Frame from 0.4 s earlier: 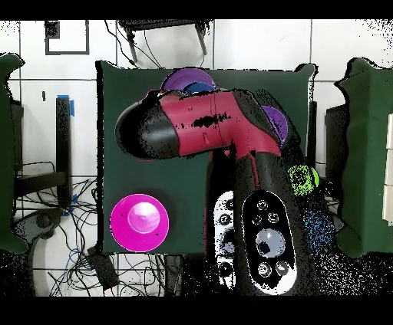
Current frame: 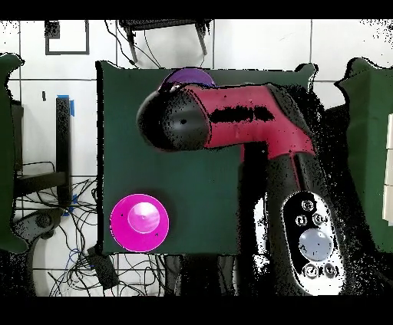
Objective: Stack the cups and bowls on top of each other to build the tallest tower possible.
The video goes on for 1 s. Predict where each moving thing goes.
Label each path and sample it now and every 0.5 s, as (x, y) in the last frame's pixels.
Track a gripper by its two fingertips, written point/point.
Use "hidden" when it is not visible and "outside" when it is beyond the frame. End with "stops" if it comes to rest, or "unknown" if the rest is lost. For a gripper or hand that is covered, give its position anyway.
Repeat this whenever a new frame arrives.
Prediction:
gripper: (187, 88)/(203, 94) (237, 87)/(253, 91) (260, 96)/(275, 99)

